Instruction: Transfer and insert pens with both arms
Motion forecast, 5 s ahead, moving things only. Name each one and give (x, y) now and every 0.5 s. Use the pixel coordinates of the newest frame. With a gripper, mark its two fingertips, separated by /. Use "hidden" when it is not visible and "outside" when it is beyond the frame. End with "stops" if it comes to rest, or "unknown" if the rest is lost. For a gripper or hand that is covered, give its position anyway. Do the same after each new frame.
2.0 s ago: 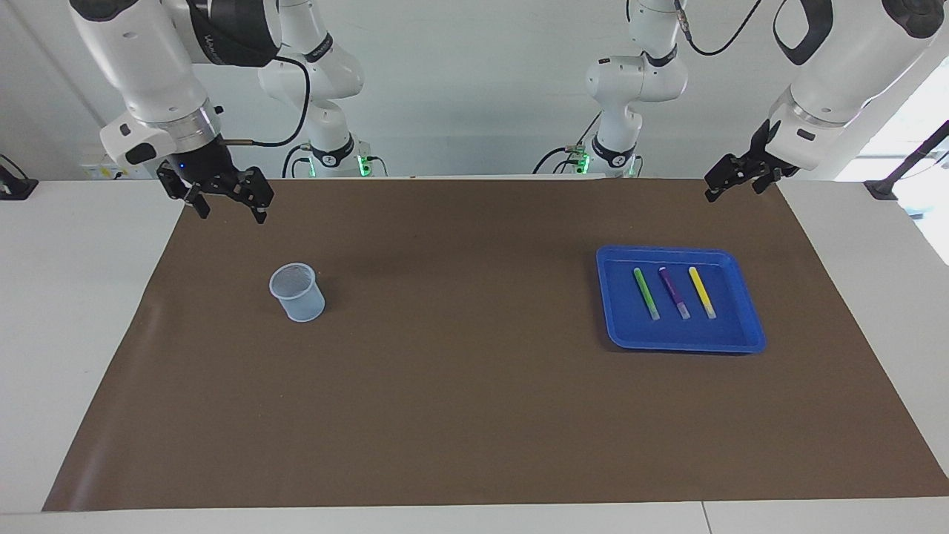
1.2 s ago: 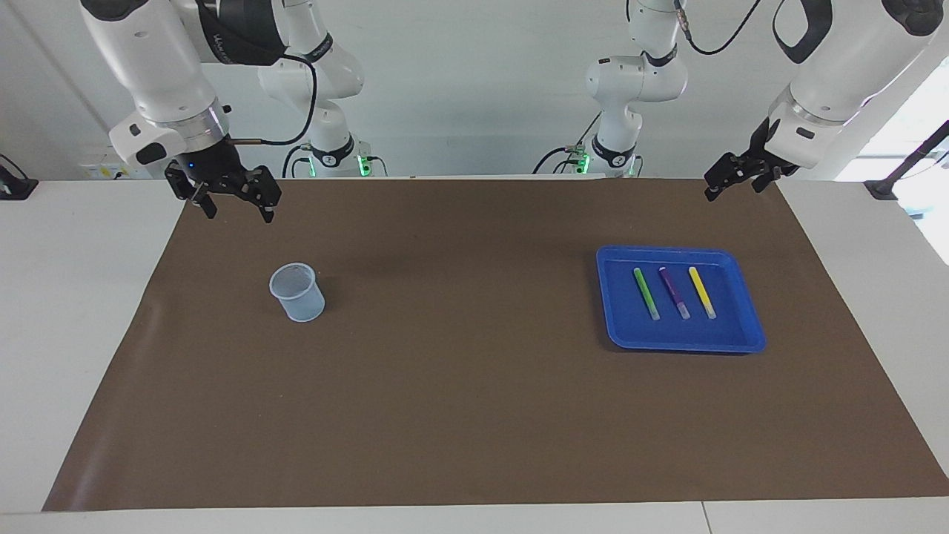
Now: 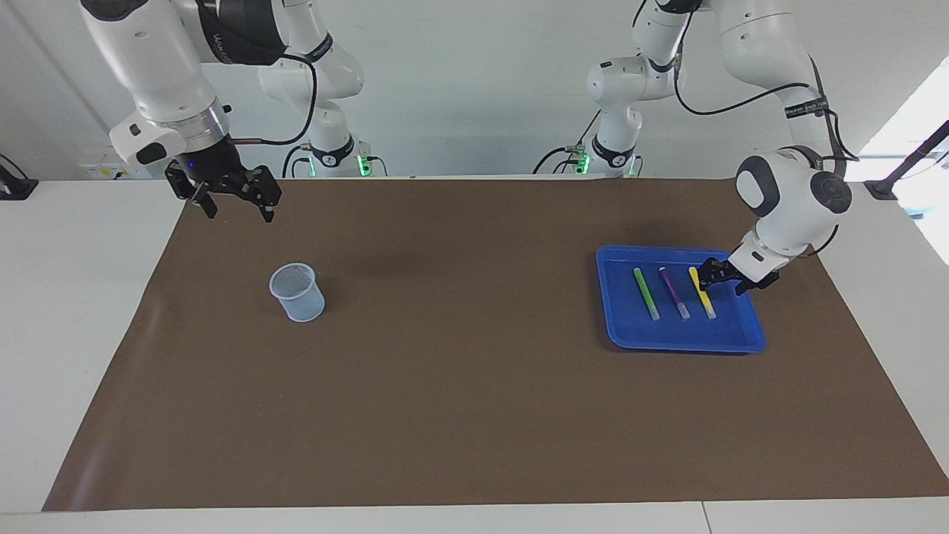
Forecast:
yellow pen: (701, 292) (701, 292) (701, 292) (701, 292) (703, 292) (683, 274) (662, 253) (621, 230) (564, 214) (531, 208) (522, 206)
robot's left gripper: (703, 289)/(737, 293) (699, 291)/(729, 295) (697, 292)/(722, 295) (696, 294)/(716, 297) (701, 296)/(707, 297) (706, 292)/(713, 293) (675, 261)/(681, 259) (609, 229)/(611, 224) (561, 220)/(561, 213) (533, 215)/(531, 208) (525, 212)/(523, 205)
robot's right gripper: (214, 214)/(267, 218) (214, 213)/(268, 218) (214, 213)/(268, 217) (214, 213)/(268, 217) (215, 213)/(268, 217) (215, 213)/(268, 217) (220, 212)/(273, 216) (285, 203)/(333, 196) (385, 182)/(427, 167) (459, 181)/(501, 166) (478, 200)/(520, 185)

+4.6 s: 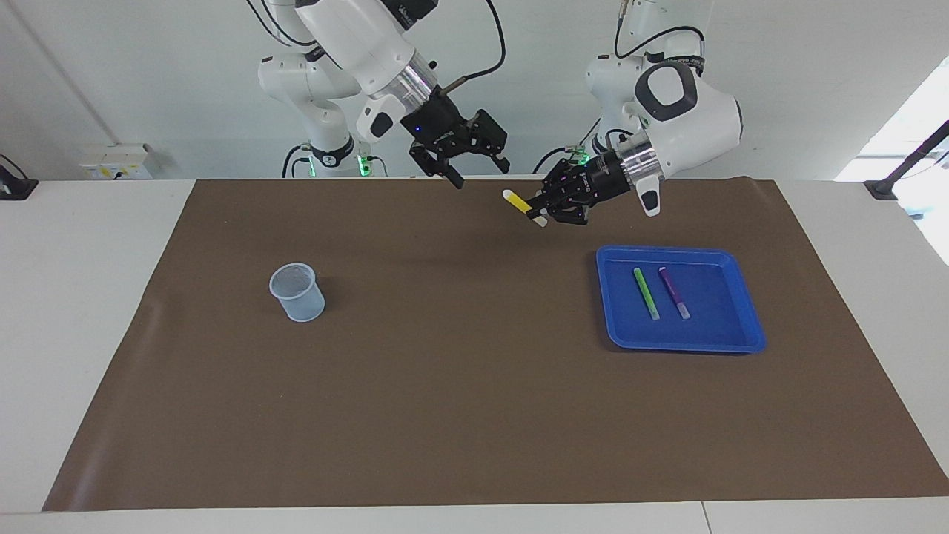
yellow pen: (525, 208) (521, 205) (518, 203) (519, 202) (519, 200) (519, 200) (502, 204) (450, 219) (353, 245) (285, 266) (282, 277)
robot's left gripper: (527, 215)/(525, 208) (525, 210)/(523, 203) (522, 209)/(520, 202) (523, 208)/(521, 201) (523, 207)/(521, 200) (522, 207)/(520, 200) (517, 204)/(513, 185) (536, 216)/(532, 184) (591, 236)/(606, 218) (654, 273)/(685, 265) (667, 299)/(698, 295)
robot's right gripper: (469, 189)/(511, 174) (476, 200)/(519, 185) (484, 195)/(527, 179) (480, 199)/(524, 183) (489, 200)/(522, 188) (507, 195)/(516, 191) (496, 195)/(505, 192) (400, 225)/(409, 223) (287, 250)/(297, 249) (266, 258)/(275, 256) (270, 268)/(278, 267)

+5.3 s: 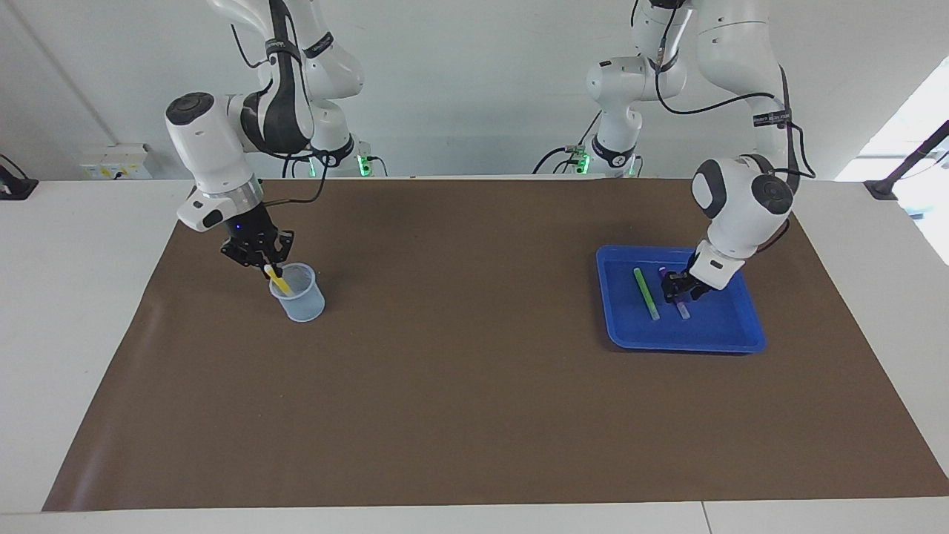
purple pen: (673, 292) (673, 292) (676, 292) (678, 291) (670, 257) (621, 229) (546, 205) (504, 195) (482, 185) (487, 183) (494, 183)
robot's left gripper: (668, 301)/(693, 298) (670, 301)/(689, 299) (676, 302)/(683, 302) (679, 300)/(685, 299) (681, 271)/(687, 269) (620, 236)/(623, 231) (555, 216)/(555, 210) (510, 206)/(508, 200) (487, 193)/(485, 187) (499, 194)/(497, 188) (499, 191)/(498, 185)
robot's right gripper: (270, 276)/(279, 275) (271, 281)/(279, 279) (271, 282)/(281, 281) (252, 280)/(293, 275) (235, 272)/(281, 267) (202, 238)/(253, 236) (202, 214)/(257, 216) (236, 207)/(291, 207) (339, 186)/(386, 170) (419, 181)/(461, 155) (446, 180)/(488, 156)

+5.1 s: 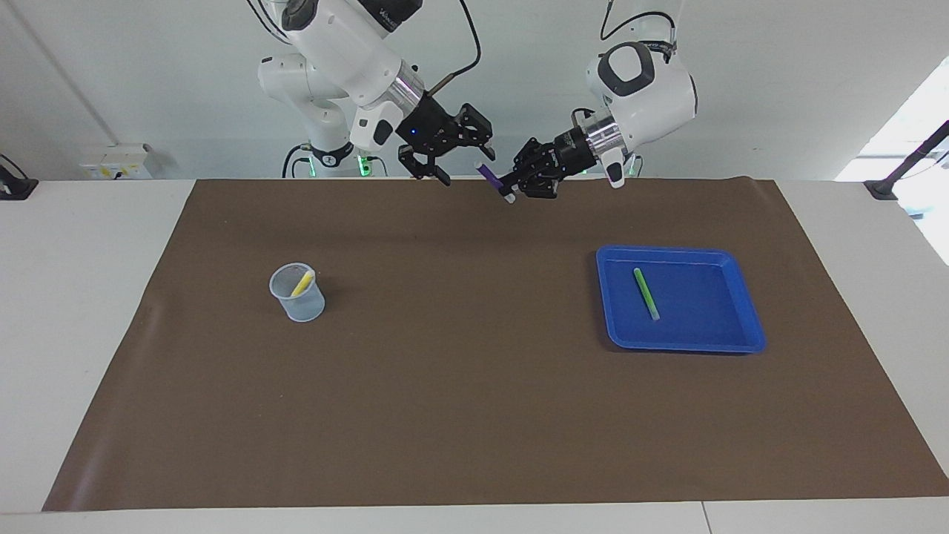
purple pen: (495, 182) (495, 182) (498, 182) (498, 184) (453, 203) (328, 238) (296, 248) (283, 266) (283, 281) (284, 293) (285, 299)
robot's left gripper: (501, 192)/(499, 186) (501, 192)/(499, 186) (503, 192)/(502, 186) (506, 196)/(501, 179) (524, 209)/(522, 182) (577, 225)/(596, 213) (625, 261)/(659, 255) (634, 291)/(668, 287) (636, 301)/(660, 298) (646, 301)/(652, 301) (655, 291)/(661, 290)
robot's right gripper: (451, 181)/(492, 158) (466, 177)/(503, 157) (483, 175)/(491, 171) (479, 178)/(487, 174) (403, 203)/(412, 201) (303, 226)/(312, 225) (270, 242)/(278, 241) (269, 253)/(277, 252) (269, 269)/(278, 268) (271, 281)/(280, 280) (274, 291)/(283, 289)

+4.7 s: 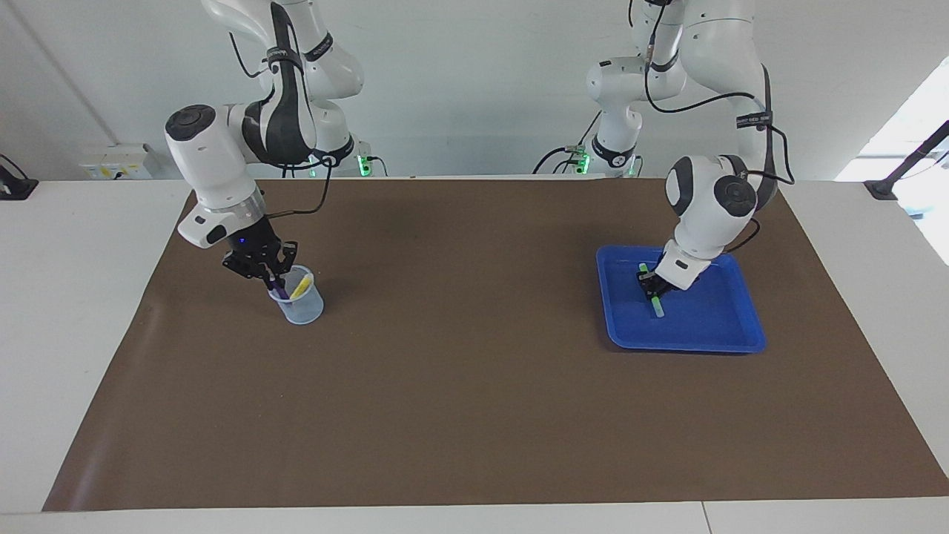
green pen: (651, 289) (646, 266) (616, 239) (579, 210) (550, 196) (528, 191) (520, 191) stops
robot's left gripper: (648, 298)/(654, 298) (653, 281)/(659, 279) (619, 250)/(621, 245) (578, 217)/(578, 211) (539, 205)/(539, 199) (522, 200)/(522, 194) stops
robot's right gripper: (273, 287)/(281, 285) (274, 291)/(283, 290) (260, 291)/(295, 285) (244, 276)/(291, 269) (296, 224)/(342, 213) (411, 189)/(454, 176) (462, 179)/(505, 163) (478, 183)/(521, 167) (485, 181)/(527, 166) (485, 183)/(526, 168) (486, 189)/(524, 175)

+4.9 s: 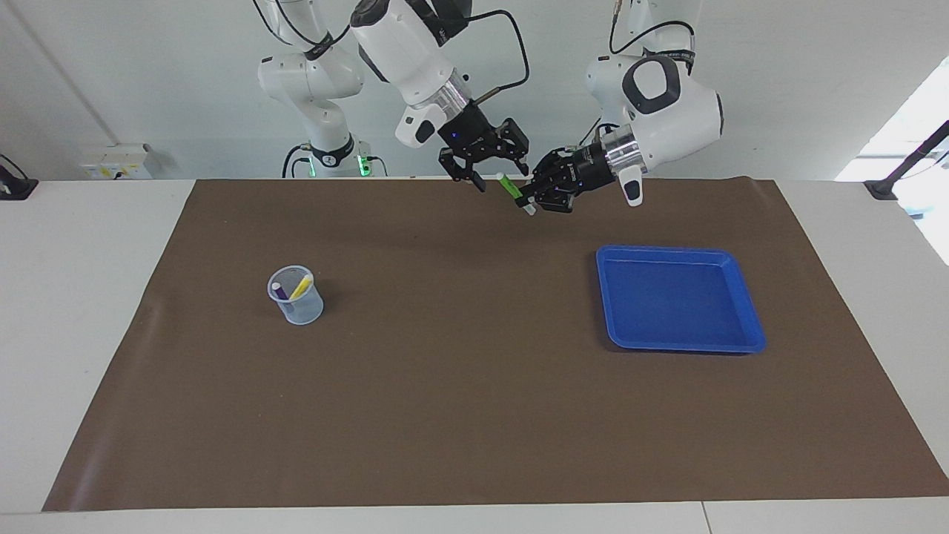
green pen: (516, 194) (515, 194) (502, 199) (440, 221) (350, 242) (298, 255) (284, 264) (284, 272) (286, 279) stops
robot's left gripper: (518, 203)/(517, 197) (518, 203)/(517, 197) (516, 205)/(514, 193) (536, 217)/(535, 187) (600, 231)/(616, 212) (663, 218)/(699, 209) (692, 191)/(741, 188) (691, 194)/(739, 192) (684, 198)/(731, 197) (687, 202)/(735, 200) (692, 203)/(739, 201)
robot's right gripper: (485, 189)/(525, 174) (502, 188)/(512, 185) (500, 190)/(508, 187) (423, 214)/(432, 213) (322, 238)/(331, 237) (280, 247)/(290, 245) (269, 254)/(278, 253) (273, 262)/(282, 261) (277, 272)/(286, 271) (279, 278)/(288, 277) (278, 280)/(291, 278)

